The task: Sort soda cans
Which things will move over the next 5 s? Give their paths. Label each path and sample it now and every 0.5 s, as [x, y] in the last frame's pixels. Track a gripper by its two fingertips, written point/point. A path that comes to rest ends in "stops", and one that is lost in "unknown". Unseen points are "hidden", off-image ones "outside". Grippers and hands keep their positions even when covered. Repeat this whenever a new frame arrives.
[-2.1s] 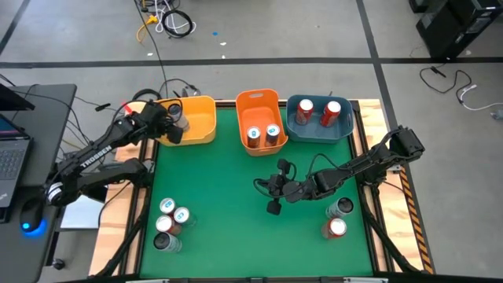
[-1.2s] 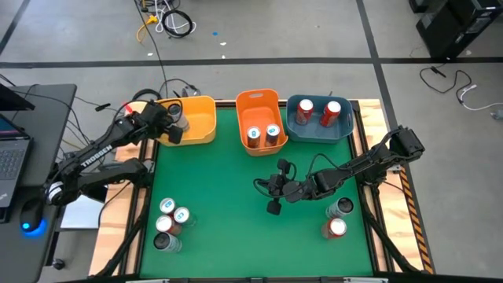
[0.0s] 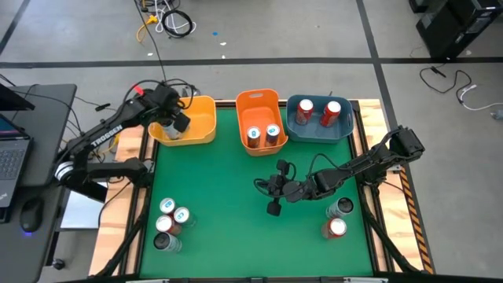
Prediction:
robot's left gripper: [167, 107]/[182, 116] [170, 105]/[184, 115] [170, 104]/[184, 114] [168, 104]/[182, 113] [170, 106]/[184, 116] [171, 105]/[181, 112] [165, 104]/[176, 111] [163, 104]/[178, 113] [162, 103]/[178, 112] [162, 95]/[177, 105] [192, 104]/[198, 114]

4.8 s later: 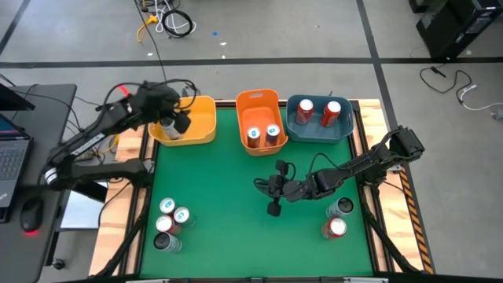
red soda can: [334, 229] [334, 229] hidden hidden hidden hidden hidden hidden [314, 128] [318, 127] [324, 125]
robot's left gripper: [180, 100]/[191, 110] [203, 122]/[205, 130] [218, 153]/[217, 161] [224, 172]/[221, 180] [229, 177]/[226, 184] stops
robot's right gripper: [257, 186]/[257, 184] [255, 190]/[256, 188] [270, 201]/[270, 194] [297, 224]/[300, 211] [323, 235]/[327, 214] [334, 236]/[336, 215] [334, 237]/[335, 221] [300, 210]/[306, 195] [304, 144]/[314, 133] [316, 120]/[327, 111] [316, 125]/[327, 117]

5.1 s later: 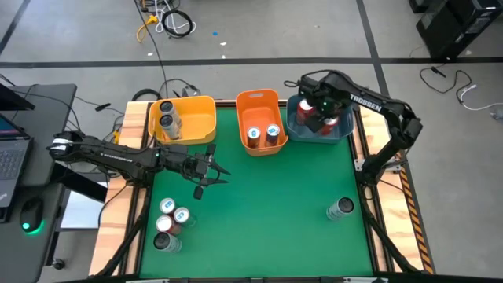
red soda can: [328, 126] [335, 129] [334, 130] [336, 129] [336, 129] [317, 127] [314, 129] stops
robot's right gripper: [322, 126]/[333, 117] [328, 130]/[340, 122] [326, 133]/[338, 127] [328, 131]/[344, 122] [331, 131]/[343, 123] [331, 128]/[344, 119] [309, 130]/[316, 120] [308, 136]/[311, 127] stops

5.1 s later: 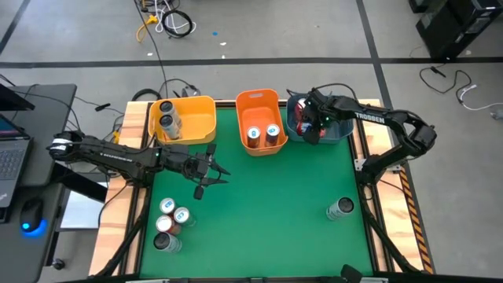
red soda can: [311, 130] [311, 130] [312, 130] [311, 130] [310, 129] [309, 126] [309, 123] [302, 129] [287, 150] [272, 171] [263, 179]
robot's left gripper: [230, 174]/[228, 182] [230, 174]/[228, 182] [230, 174]/[228, 182] [230, 174]/[228, 182] [230, 174]/[228, 182] [230, 175]/[228, 182] [230, 174]/[228, 182] [232, 170]/[230, 178] [236, 169]/[235, 177] [248, 176]/[246, 184] [245, 179]/[245, 184]
robot's right gripper: [307, 133]/[311, 125] [307, 129]/[310, 125] [304, 135]/[310, 123] [305, 135]/[311, 124] [303, 136]/[309, 126] [303, 133]/[309, 125] [302, 125]/[310, 118] [301, 120]/[308, 112] [285, 140]/[289, 127] [270, 175]/[273, 162] [261, 184]/[265, 172]

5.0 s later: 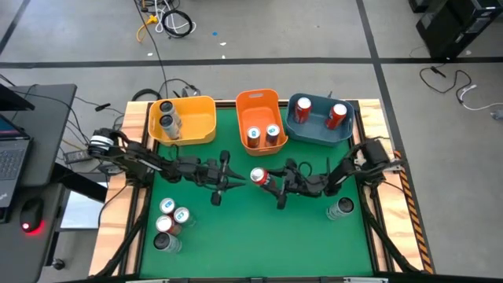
robot's left gripper: [245, 179]/[245, 184] [254, 175]/[254, 176] [255, 177]/[255, 177] [256, 179]/[256, 179] [256, 181]/[256, 181] [256, 180]/[256, 180] [257, 178]/[257, 178] [264, 180]/[264, 180] [249, 169]/[249, 169] [238, 169]/[238, 169] [238, 169]/[238, 169]
robot's right gripper: [261, 184]/[265, 172] [256, 185]/[260, 173] [256, 186]/[260, 173] [256, 188]/[260, 173] [256, 189]/[260, 173] [258, 188]/[262, 171] [267, 182]/[271, 165] [270, 181]/[274, 165] [263, 188]/[267, 170] [264, 190]/[266, 175] [271, 177]/[275, 162]

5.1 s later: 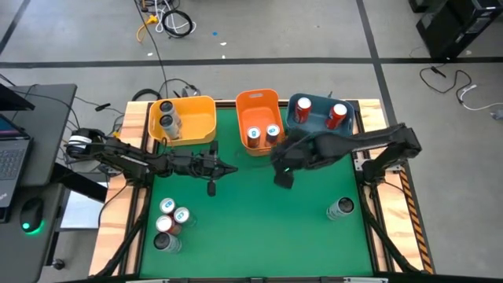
robot's left gripper: [238, 169]/[238, 169] [238, 170]/[238, 170] [238, 170]/[238, 170] [238, 170]/[238, 170] [238, 170]/[238, 170] [238, 169]/[238, 169] [241, 176]/[241, 176] [220, 187]/[220, 187] [205, 178]/[205, 178] [200, 175]/[200, 175] [194, 166]/[194, 166]
robot's right gripper: [275, 166]/[280, 151] [300, 116]/[313, 107] [293, 120]/[305, 113] [287, 125]/[299, 118] [287, 124]/[300, 115] [290, 117]/[304, 106] [284, 146]/[291, 132] [246, 192]/[246, 175] [213, 203]/[213, 187] [191, 213]/[191, 193] [180, 221]/[180, 201]

